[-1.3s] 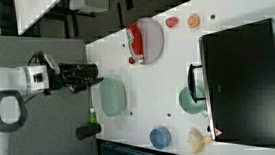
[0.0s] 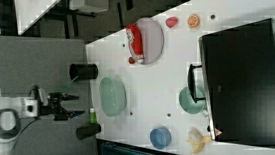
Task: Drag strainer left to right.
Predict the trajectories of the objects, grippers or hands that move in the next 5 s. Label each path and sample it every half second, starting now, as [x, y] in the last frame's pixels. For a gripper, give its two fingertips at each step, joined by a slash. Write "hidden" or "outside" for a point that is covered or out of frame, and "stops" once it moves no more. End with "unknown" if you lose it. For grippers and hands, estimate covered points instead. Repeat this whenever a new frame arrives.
green oval strainer: [113, 97] [113, 97] [113, 97] [115, 96] [117, 96] [120, 95] [124, 94] [130, 93] [140, 92] [149, 91] [156, 92]
black robot gripper: [85, 112]/[80, 98] [96, 109]/[92, 94] [107, 105]/[104, 91] [113, 104]/[110, 90] [118, 104]/[116, 89] [123, 104]/[121, 88] [128, 104]/[127, 86] [135, 104]/[135, 85] [146, 102]/[145, 83] [156, 101]/[155, 81] [165, 102]/[164, 81]

